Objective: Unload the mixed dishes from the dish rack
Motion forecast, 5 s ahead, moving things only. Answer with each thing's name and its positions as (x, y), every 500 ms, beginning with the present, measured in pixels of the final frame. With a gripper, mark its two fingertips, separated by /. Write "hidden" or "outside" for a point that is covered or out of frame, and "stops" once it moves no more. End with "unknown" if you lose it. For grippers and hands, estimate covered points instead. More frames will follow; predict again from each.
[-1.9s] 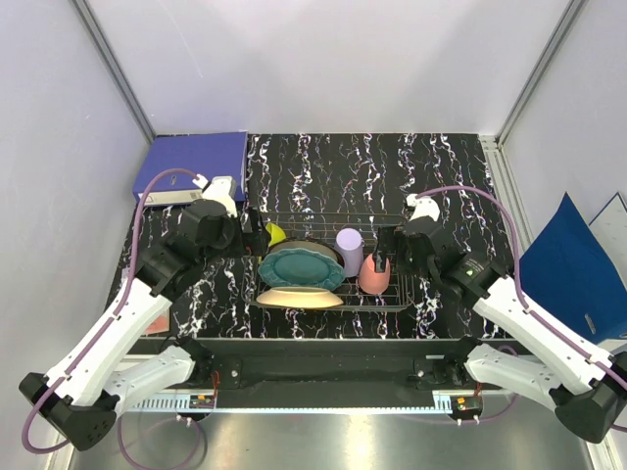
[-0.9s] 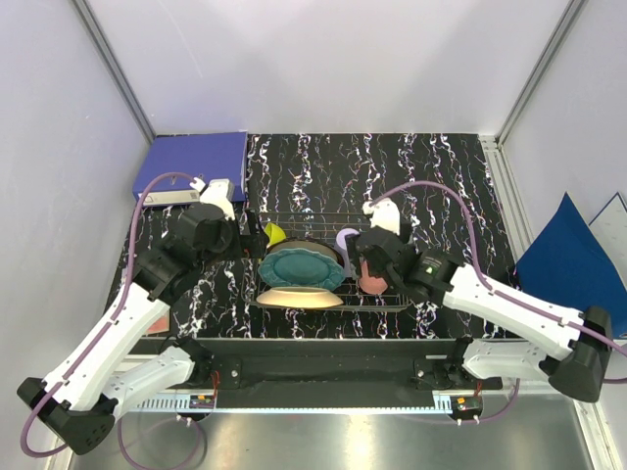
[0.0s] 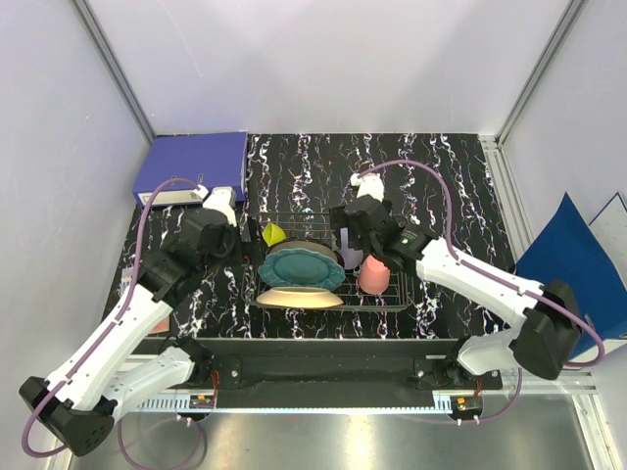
lavender cup: (349, 249) (348, 249) (350, 250) (347, 215) (339, 186) (329, 183) (313, 191) (291, 194) hidden (194, 227) (207, 236)
robot's left gripper: (231, 246)/(266, 246) (231, 247)/(266, 247) (232, 247)/(266, 247) (231, 245)/(266, 245) (244, 213)/(275, 211) (272, 202)/(285, 206) (286, 193)/(294, 199) (289, 202)/(291, 203) (232, 185)/(232, 185) (200, 220)/(200, 219) (219, 228)/(219, 228)
robot's right gripper: (336, 233)/(370, 228) (332, 230)/(363, 226) (338, 232)/(361, 230) (343, 198)/(368, 196) (356, 171)/(377, 173) (362, 161)/(358, 167) (340, 176)/(335, 179) (329, 178)/(325, 181) (347, 168)/(363, 178) (383, 205)/(411, 218) (387, 216)/(417, 228)

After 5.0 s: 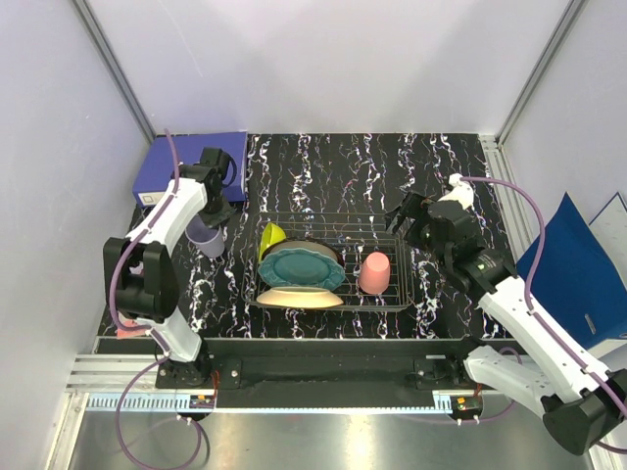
pink cup: (374, 273) (374, 273) (374, 273) (374, 273) (373, 271) (376, 240) (361, 198) (333, 183) (305, 194) (251, 185) (200, 182)
robot's left gripper: (219, 227)/(219, 227) (210, 221)/(224, 214) (212, 195)/(246, 177) (221, 224)/(255, 211) (218, 227)/(252, 214) (218, 226)/(252, 214) (245, 205)/(271, 202) (286, 191)/(304, 195) (297, 185)/(311, 190) (299, 191)/(300, 191) (203, 174)/(205, 173)
robot's right gripper: (387, 216)/(417, 228) (385, 218)/(415, 229) (361, 249)/(394, 249) (361, 264)/(394, 264) (364, 268)/(389, 267) (370, 247)/(394, 248) (369, 181)/(378, 187) (345, 178)/(343, 182) (321, 193)/(320, 197) (312, 198)/(315, 201) (349, 216)/(373, 224)

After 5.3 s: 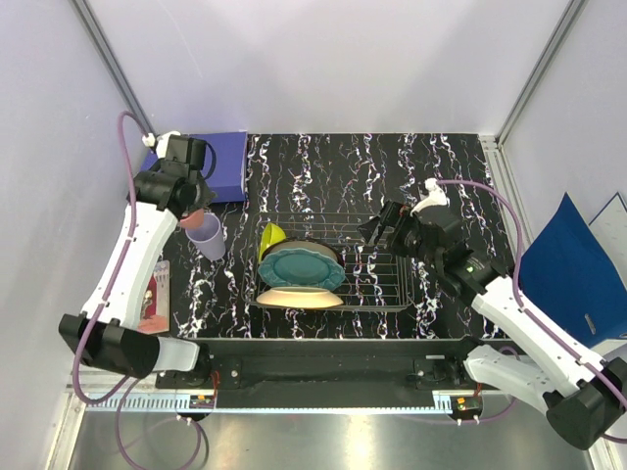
pink cup: (192, 212) (200, 225) (207, 233) (207, 233) hidden (207, 233) stops
robot's left gripper: (197, 201)/(199, 200) (206, 211)/(208, 210) (191, 218)/(216, 207) (194, 188)/(228, 173) (249, 238)/(281, 250) (250, 265)/(274, 292) (238, 229)/(272, 249) (278, 219)/(309, 252) (292, 276)/(307, 316) (292, 280)/(302, 316) (304, 281)/(310, 308)
robot's right gripper: (360, 228)/(387, 235) (363, 240)/(391, 246) (362, 241)/(390, 247) (364, 242)/(394, 244) (380, 233)/(410, 236) (376, 242)/(406, 246) (382, 240)/(414, 245) (383, 207)/(425, 205) (380, 241)/(421, 234) (374, 247)/(413, 240) (373, 251)/(411, 244)

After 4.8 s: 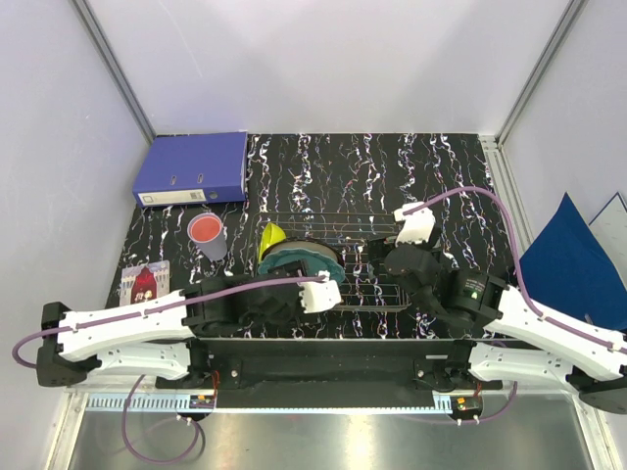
cream plate with leaf pattern: hidden hidden (301, 311) (299, 308) (323, 255) (320, 233) (335, 155) (359, 166) (359, 168) (337, 164) (375, 137)
teal scalloped plate: (302, 270) (302, 270) (306, 285) stops
yellow-green mug: (271, 240) (271, 240) (267, 259) (266, 260) hidden (265, 259) stops
red-rimmed beige plate: (303, 258) (303, 258) (305, 274) (306, 275) hidden (305, 273) stops
robot's left gripper: (298, 275)/(307, 305) (309, 293)/(311, 308) (312, 288)/(312, 290) (306, 284)/(307, 286) (319, 240)/(320, 243) (306, 206)/(308, 208) (310, 135)/(311, 135) (337, 145)/(338, 145) (337, 153)/(337, 153) (315, 137)/(328, 139) (249, 135)/(270, 119)
robot's right gripper: (372, 250)/(411, 243) (371, 252)/(409, 245) (370, 252)/(409, 245) (369, 251)/(407, 244) (371, 250)/(409, 243) (394, 239)/(430, 236) (402, 231)/(431, 226) (384, 211)/(413, 204) (373, 187)/(387, 186) (362, 171)/(364, 171) (385, 159)/(388, 159)

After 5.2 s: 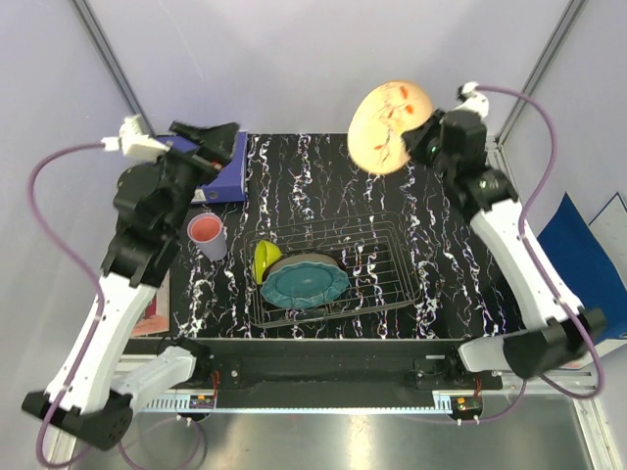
cream plate with leaf pattern: (390, 127) (435, 107) (441, 134) (440, 142) (438, 150) (438, 153) stops
robot's left gripper: (218, 144)/(238, 124) (222, 185)/(244, 166) (249, 213)/(271, 198) (249, 217)/(272, 202) (252, 222)/(275, 206) (252, 224)/(276, 210) (238, 209)/(269, 206) (281, 237)/(302, 271) (293, 239)/(307, 271) (301, 253)/(309, 274) (312, 257)/(314, 265)
robot's right gripper: (408, 137)/(410, 138) (449, 118)/(450, 121) (453, 145)/(454, 147) (450, 162)/(451, 164) (448, 155)/(452, 163) (444, 159)/(455, 183) (424, 154)/(441, 179) (398, 185)/(419, 203) (403, 197)/(425, 213) (401, 207)/(423, 222) (399, 213)/(422, 228)

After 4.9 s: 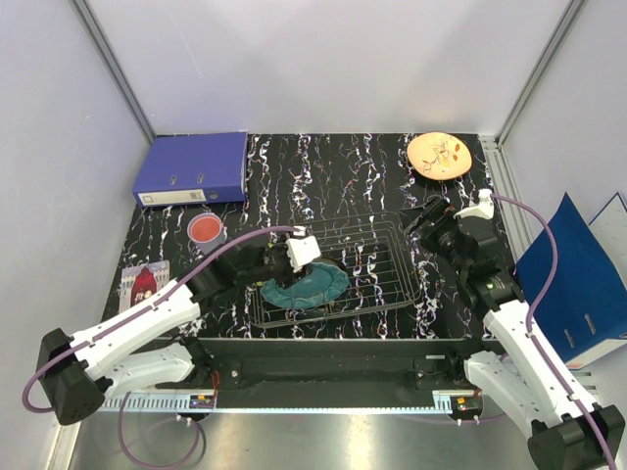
teal scalloped plate: (305, 285) (309, 285) (306, 285) (306, 285) (306, 284) (306, 284) (306, 284) (306, 284) (304, 285) (302, 269) (316, 210)
robot's left gripper: (308, 253)/(314, 270) (314, 256)/(317, 264) (308, 255)/(310, 264) (299, 239)/(308, 262) (298, 227)/(309, 252) (302, 243)/(310, 272) (304, 260)/(310, 288) (307, 262)/(311, 277) (311, 263)/(311, 265) (304, 255)/(304, 256) (300, 191)/(302, 192)
robot's right gripper: (400, 211)/(423, 226) (399, 214)/(421, 229) (399, 214)/(421, 229) (398, 216)/(420, 231) (397, 217)/(419, 232) (396, 220)/(418, 235) (395, 224)/(416, 239) (393, 226)/(415, 241) (394, 225)/(415, 240) (394, 225)/(415, 240) (395, 219)/(416, 234)

